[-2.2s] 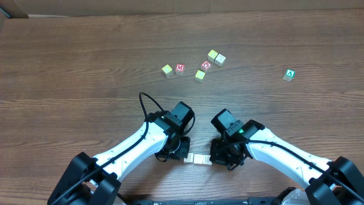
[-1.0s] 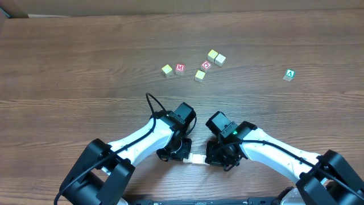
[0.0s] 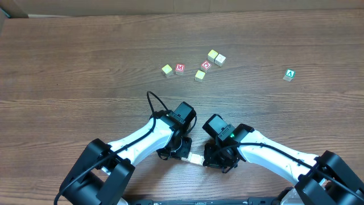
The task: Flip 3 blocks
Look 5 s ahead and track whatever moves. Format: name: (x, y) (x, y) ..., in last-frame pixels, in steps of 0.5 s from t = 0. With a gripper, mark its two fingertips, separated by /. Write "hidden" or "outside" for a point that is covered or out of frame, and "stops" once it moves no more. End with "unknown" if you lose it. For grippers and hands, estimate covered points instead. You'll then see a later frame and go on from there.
white wooden block: (187, 157) (186, 154) (185, 151) (186, 148) (186, 147) stops
white wooden block: (196, 159) (194, 158) (193, 156) (192, 155) (191, 155) stops
white wooden block: (204, 162) (203, 161) (200, 161) (197, 162) (195, 163) stops
robot's left gripper: (180, 156)/(180, 156) (181, 148)/(181, 148) (182, 145)/(182, 145) (184, 140)/(184, 140) (184, 139)/(184, 139) (185, 138)/(185, 138) stops
robot's right gripper: (210, 164)/(210, 164) (208, 164)/(208, 164) (205, 167)/(205, 167) (203, 168)/(203, 168) (200, 170)/(200, 170) (200, 169)/(200, 169) (199, 171)/(199, 171) stops

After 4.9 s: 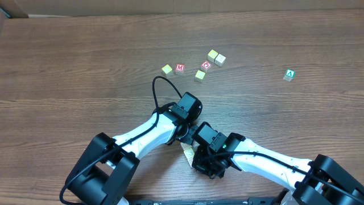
robot's left gripper: (187, 136)/(187, 136) (187, 136)/(187, 136) (188, 136)/(188, 136) (189, 137)/(189, 137) (191, 138)/(191, 138) (192, 138)/(192, 138) (194, 138)/(194, 138) (194, 138)/(194, 138) (193, 138)/(194, 138) (193, 137)/(195, 138) (192, 134)/(192, 134)

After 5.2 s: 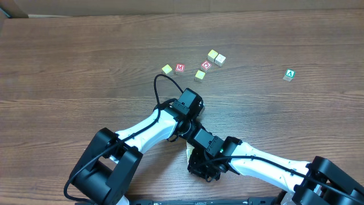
robot's left gripper: (192, 133)/(192, 133) (187, 125)/(187, 125) (179, 118)/(179, 118) (169, 101)/(169, 101) (157, 106)/(157, 106) (123, 142)/(131, 146) (100, 171)/(130, 182) (92, 176)/(128, 184) stops
robot's right gripper: (193, 172)/(193, 172) (193, 173)/(193, 173) (197, 178)/(197, 178) (216, 161)/(216, 161) (210, 151)/(210, 151) (214, 135)/(214, 135) (230, 121)/(232, 121) (248, 123)/(280, 130) (246, 123)/(280, 131) (241, 128)/(275, 135) (251, 117)/(288, 123)

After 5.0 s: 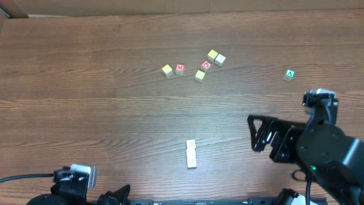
robot's left gripper: (92, 177)/(127, 185) (92, 177)/(128, 185) (92, 177)/(128, 185) (92, 177)/(128, 185) (92, 177)/(128, 185) (92, 177)/(128, 185) (92, 177)/(128, 185) (92, 177)/(128, 185) (92, 177)/(128, 185) (85, 132)/(123, 134) (109, 118)/(141, 128)
robot's right gripper: (251, 117)/(288, 123) (287, 84)/(322, 86) (268, 111)/(298, 103) (259, 116)/(289, 109) (263, 115)/(289, 115) (263, 115)/(289, 115) stops

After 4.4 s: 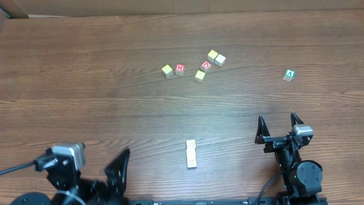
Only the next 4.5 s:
robot's left gripper: (89, 144)/(127, 149) (104, 120)/(138, 129) (118, 119)/(147, 128) (111, 119)/(140, 122) (106, 119)/(136, 121) stops

